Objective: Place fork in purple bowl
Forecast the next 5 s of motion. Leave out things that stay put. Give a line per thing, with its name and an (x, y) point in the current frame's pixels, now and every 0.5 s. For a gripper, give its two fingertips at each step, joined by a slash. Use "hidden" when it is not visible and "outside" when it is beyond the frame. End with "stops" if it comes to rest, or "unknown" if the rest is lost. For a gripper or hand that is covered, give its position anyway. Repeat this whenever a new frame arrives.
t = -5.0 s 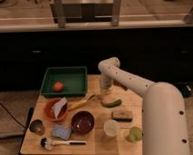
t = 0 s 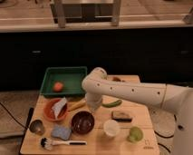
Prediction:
metal fork: (92, 112) (91, 114) (91, 116) (90, 118) (89, 120) (89, 122) (88, 124) (88, 125) (87, 127) (87, 129) (87, 129)
robot's right gripper: (94, 113)/(91, 112) (93, 115)/(90, 114) (92, 116)/(90, 115) (91, 117)/(89, 116) (90, 118)/(89, 117) (91, 119)/(89, 118) (91, 119)/(89, 119) (90, 120)/(89, 119) (90, 120)/(88, 120) (89, 121)/(87, 121) (89, 122)/(87, 122)

